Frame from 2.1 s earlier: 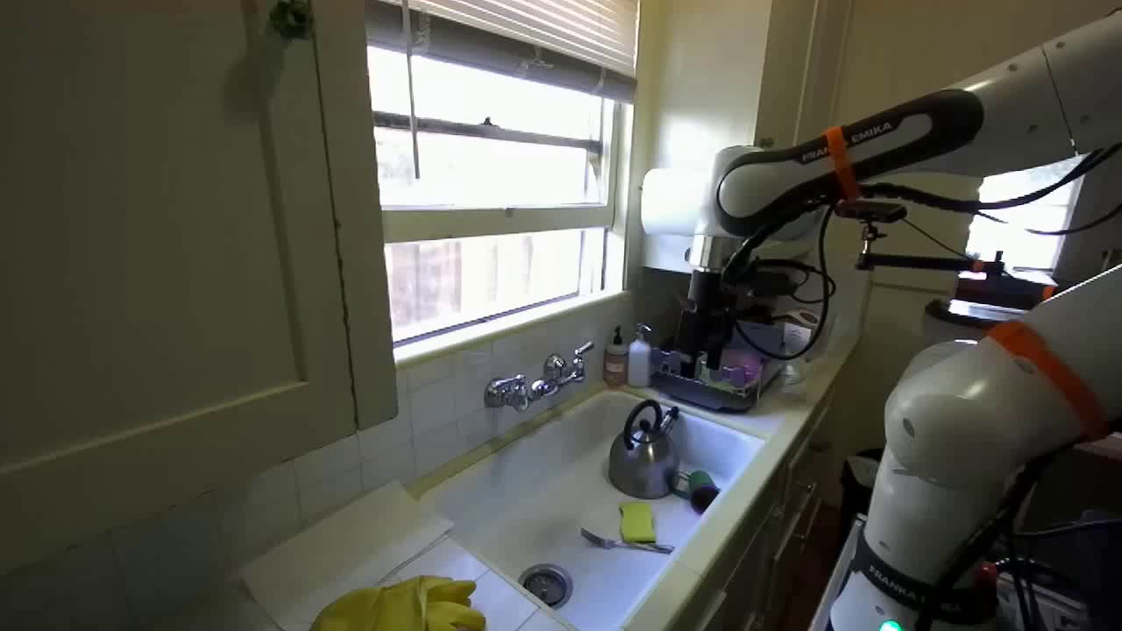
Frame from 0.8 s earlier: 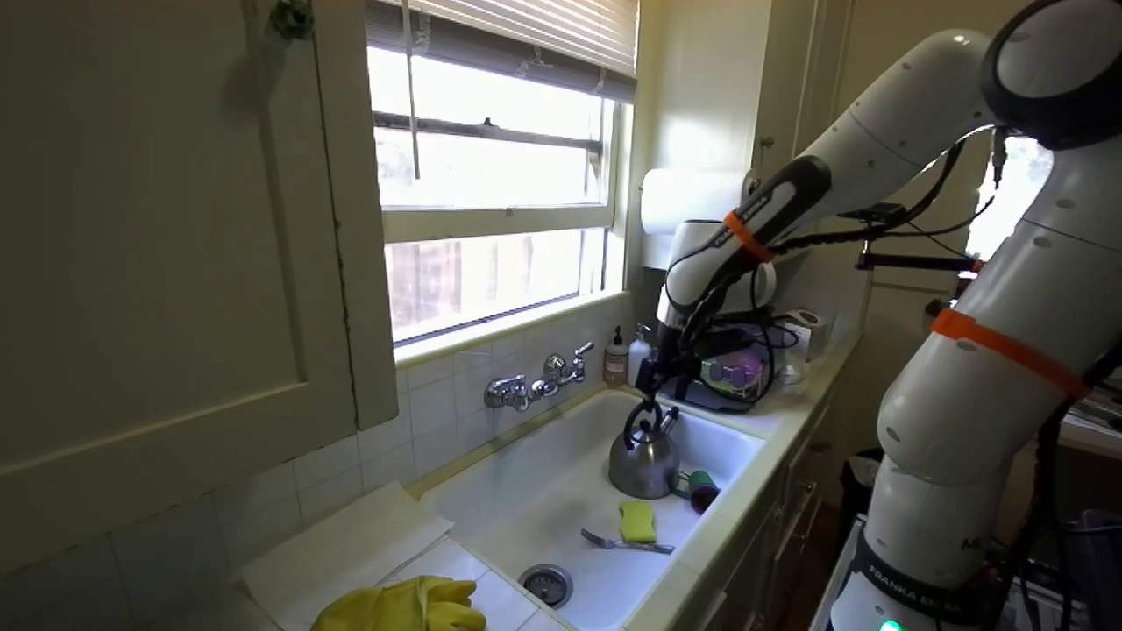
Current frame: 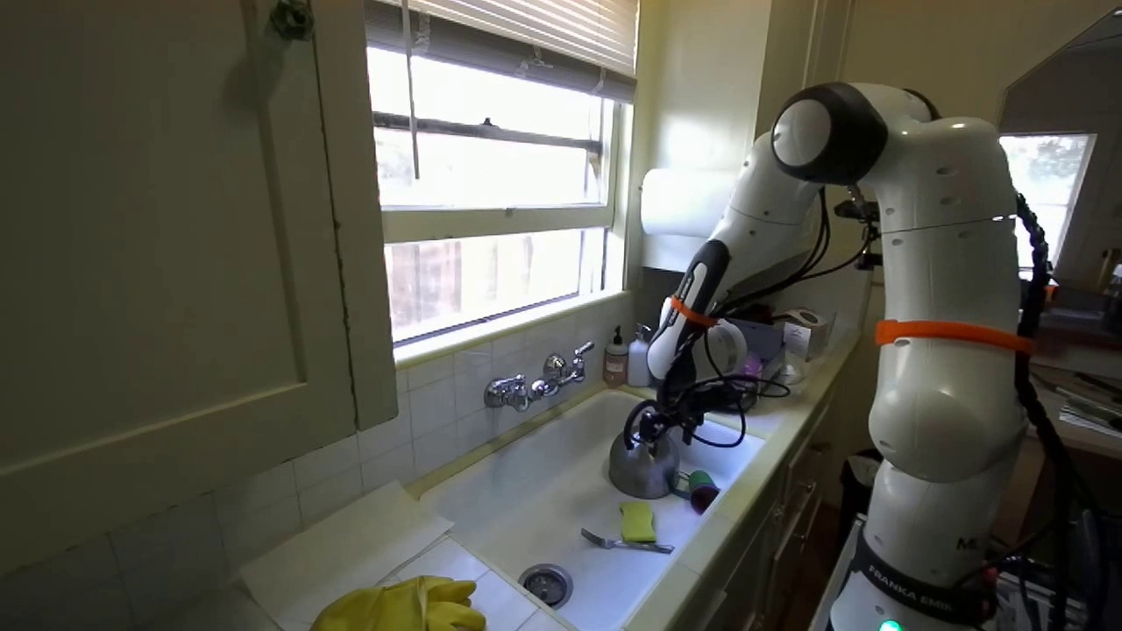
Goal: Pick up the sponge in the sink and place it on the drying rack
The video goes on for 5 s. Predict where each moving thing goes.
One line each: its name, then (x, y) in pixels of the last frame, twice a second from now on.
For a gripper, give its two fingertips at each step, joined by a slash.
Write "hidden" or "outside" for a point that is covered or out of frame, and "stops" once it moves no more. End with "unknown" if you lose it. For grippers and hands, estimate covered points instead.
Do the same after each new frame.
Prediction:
yellow sponge: (636, 522) (636, 522) (636, 522) (636, 522) (636, 522) (636, 522) (639, 519) (651, 506) (663, 488) (671, 467) (670, 453)
gripper: (684, 444)/(654, 455) (686, 451)/(655, 462) (680, 455)/(648, 464) (662, 468)/(631, 478) (646, 490)/(615, 502) (643, 501)/(612, 515) (637, 508)/(620, 516) (637, 497)/(636, 498) (650, 474)/(649, 474) (657, 452)/(656, 452) (657, 436)/(656, 437)

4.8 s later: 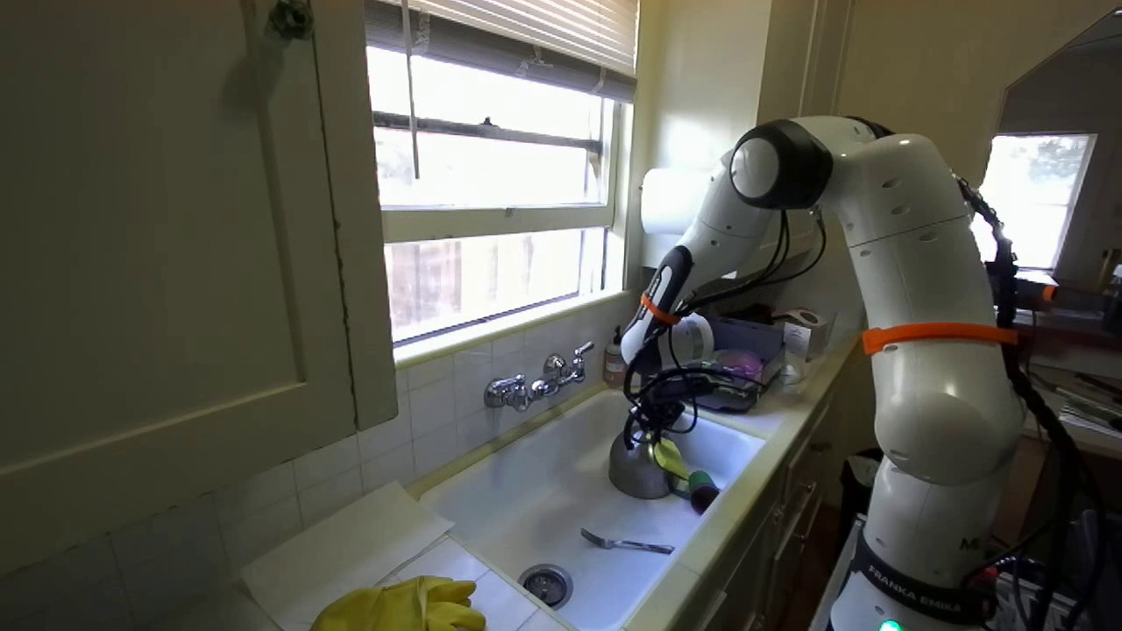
yellow sponge: (670, 456) (670, 450) (670, 445) (680, 422) (690, 383) (692, 358) (692, 343) (692, 329) (699, 328) stops
gripper: (657, 442)/(655, 443) (656, 433)/(655, 433) (657, 434)/(656, 434) (669, 408)/(668, 408) (686, 364)/(685, 364) (690, 328)/(689, 327) (691, 316)/(690, 316) (693, 315)/(692, 315) (701, 312)/(700, 312) (713, 321)/(712, 320) (713, 323)/(712, 322)

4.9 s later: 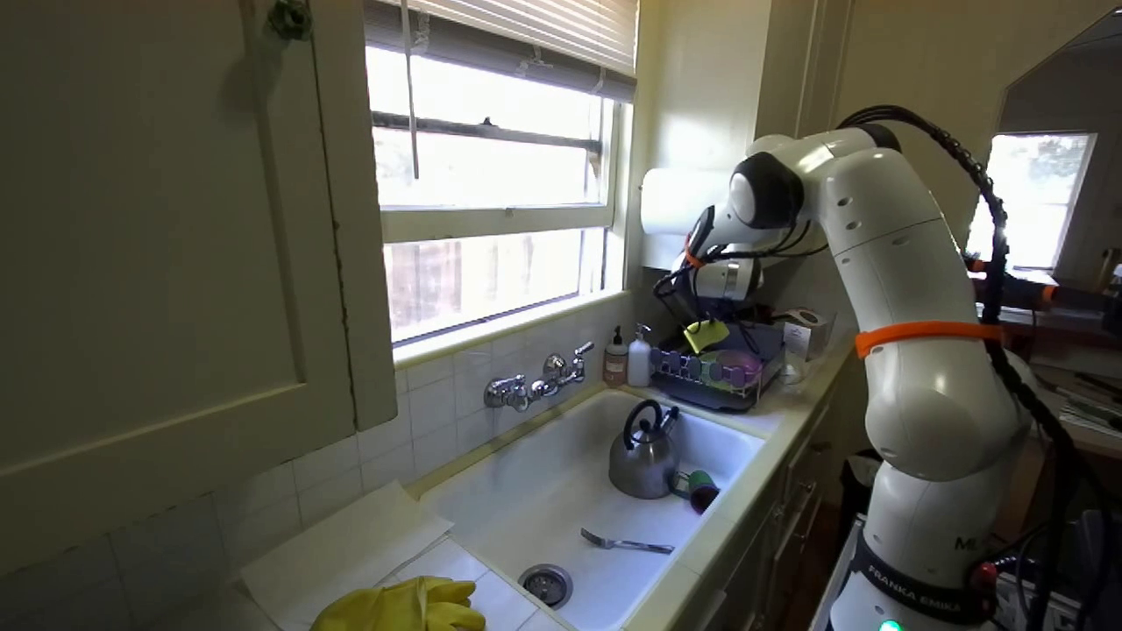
yellow sponge: (705, 333) (703, 338) (699, 338) (703, 342) (707, 346) (707, 350) (705, 352) stops
gripper: (712, 322)/(711, 321) (710, 326)/(710, 326) (710, 329)/(710, 328) (714, 340)/(714, 339) (718, 341)/(718, 340) (720, 345)/(720, 344) (718, 345)/(718, 345) (716, 351)/(716, 350) stops

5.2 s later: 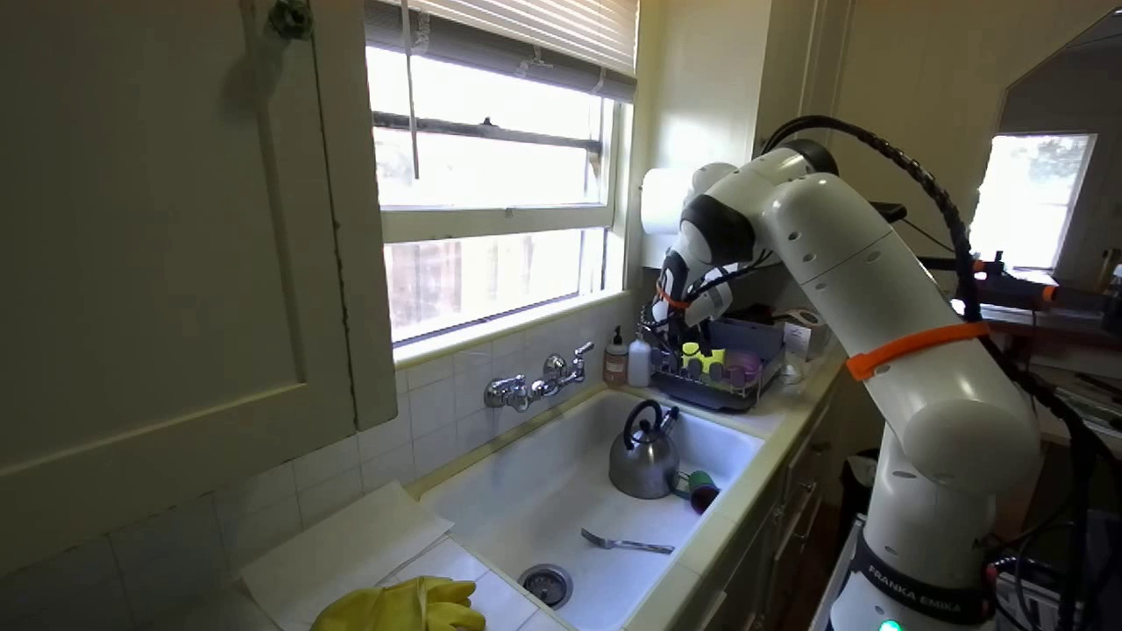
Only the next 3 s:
gripper: (709, 356)/(706, 338) (690, 339)/(680, 316) (701, 329)/(679, 310) (713, 323)/(683, 311) (716, 324)/(684, 320) (716, 319)/(686, 323) (696, 322)/(672, 330)

